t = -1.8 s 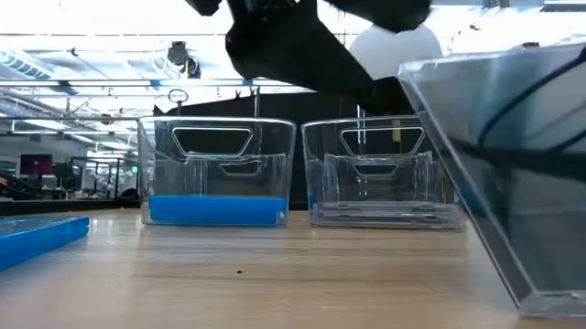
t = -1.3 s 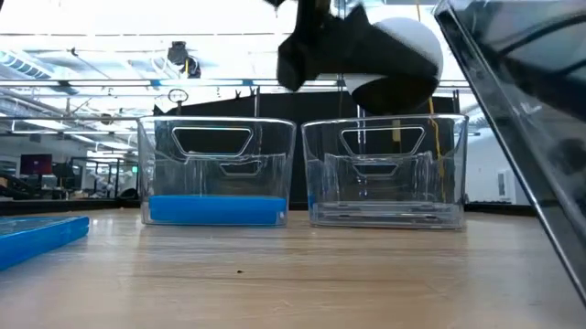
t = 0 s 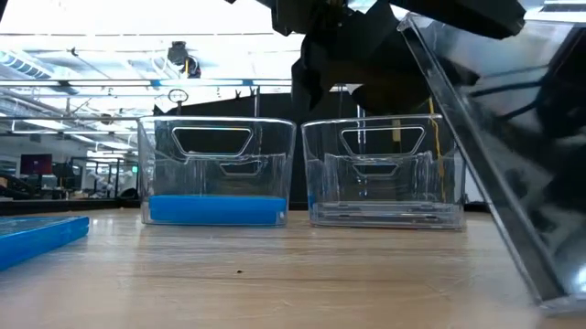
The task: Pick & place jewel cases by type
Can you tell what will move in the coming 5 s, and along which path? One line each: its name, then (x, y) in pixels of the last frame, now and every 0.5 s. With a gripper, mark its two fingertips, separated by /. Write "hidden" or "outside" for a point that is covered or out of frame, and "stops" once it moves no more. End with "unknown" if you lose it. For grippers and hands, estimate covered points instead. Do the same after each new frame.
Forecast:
clear jewel case with black tray: (522, 151) (529, 131) (536, 112) (541, 101) (536, 128) (554, 114) (559, 123) (526, 154) (478, 168) (403, 249) (403, 249)
left gripper: (516, 27)/(475, 78) (524, 25)/(481, 76) (533, 22)/(487, 74) (541, 18)/(492, 71) (548, 9)/(494, 62) (547, 24)/(501, 70) (548, 23)/(501, 69) (556, 11)/(510, 61) (533, 34)/(496, 83) (432, 120)/(405, 154) (328, 175)/(324, 163)
right gripper: (548, 196)/(572, 224) outside outside outside outside outside outside outside outside (529, 91)/(582, 95) (554, 174)/(584, 180)

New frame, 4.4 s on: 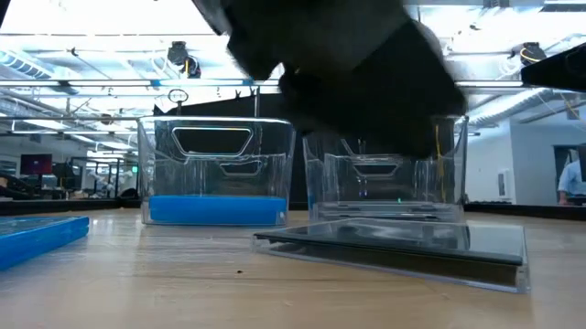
clear jewel case with black tray: (403, 249) (403, 249) (403, 249) (392, 250) (434, 260) (475, 266) (488, 268) (500, 270) stops
left gripper: (453, 110)/(421, 153) (349, 164)/(340, 161) (269, 228)/(305, 189) (293, 263)/(338, 208) (327, 267)/(352, 215) (330, 268)/(355, 210) (333, 269)/(369, 196) (348, 271)/(390, 186) (396, 277)/(428, 189) (395, 279)/(430, 186) (380, 289)/(430, 183)
right gripper: (524, 75)/(581, 78) (549, 157)/(584, 163) (523, 192)/(571, 198) (464, 214)/(519, 209) (490, 235)/(523, 234) (536, 221)/(555, 228) (556, 190)/(572, 198) (572, 164)/(584, 174) outside outside outside

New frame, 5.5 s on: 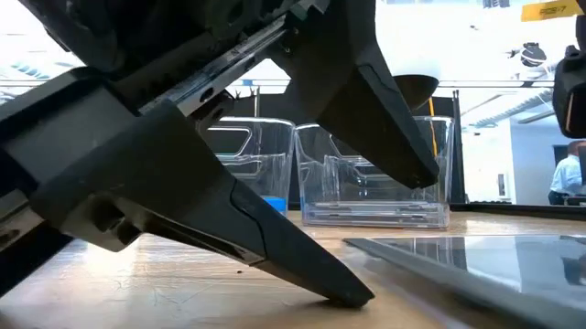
clear jewel case with black tray: (494, 272) (498, 280) (504, 279) (507, 277) (508, 275) (508, 275) (512, 258) (520, 245) (529, 233) (536, 224) hidden
left gripper: (366, 300)/(429, 180) (439, 323)/(473, 184) (442, 321)/(471, 182) (436, 312)/(463, 184) (431, 302)/(456, 187) (430, 301)/(452, 189) (430, 263)/(440, 191) (455, 258)/(451, 194) (485, 260)/(469, 196) (504, 260)/(478, 196) (479, 247)/(457, 186)

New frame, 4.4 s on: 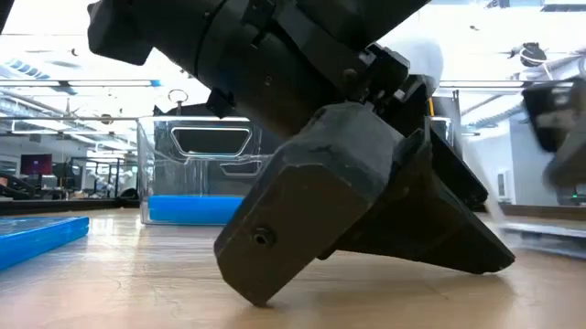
left gripper: (509, 262)/(483, 198) (484, 250)/(461, 188) (460, 238)/(440, 178) (372, 249)/(374, 203) (376, 251)/(375, 207) (378, 252)/(376, 209) (379, 253)/(377, 210) (381, 253)/(379, 211) (384, 251)/(380, 211) stops

